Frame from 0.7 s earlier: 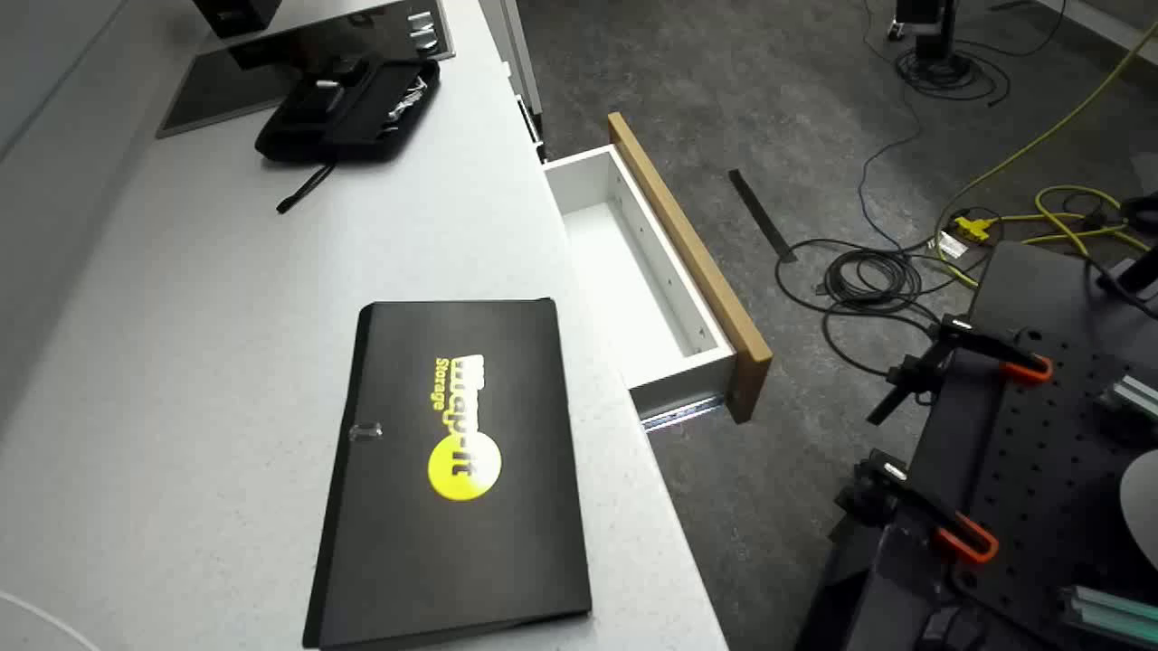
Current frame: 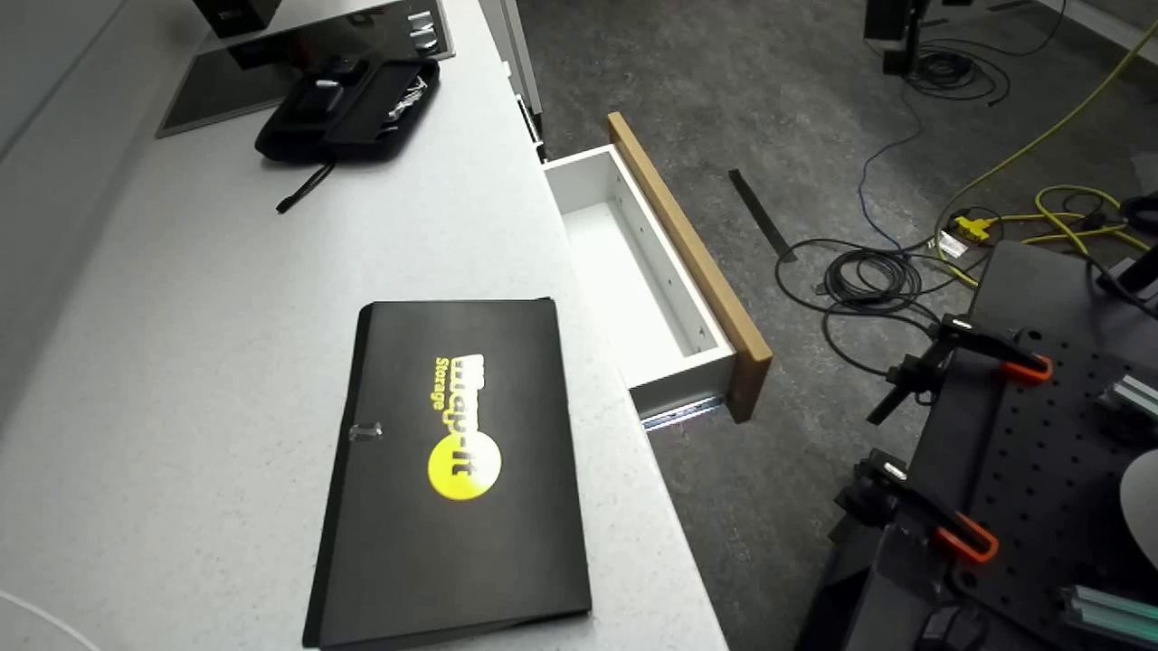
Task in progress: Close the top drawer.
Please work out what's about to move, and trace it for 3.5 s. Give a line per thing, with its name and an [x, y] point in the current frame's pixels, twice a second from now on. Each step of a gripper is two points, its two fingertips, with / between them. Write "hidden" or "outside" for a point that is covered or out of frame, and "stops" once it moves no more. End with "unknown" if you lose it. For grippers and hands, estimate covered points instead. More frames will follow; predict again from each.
white drawer with wooden front: [655, 271] [655, 271] [655, 271] [650, 272] [646, 273] [636, 273] [604, 274] [583, 275]
black robot gripper: [894, 72]/[916, 43] [832, 112]/[870, 76] [771, 152]/[825, 109] [733, 175]/[788, 140] [694, 198]/[751, 172] [656, 222]/[713, 201] [615, 245]/[666, 219] [588, 260]/[635, 231]

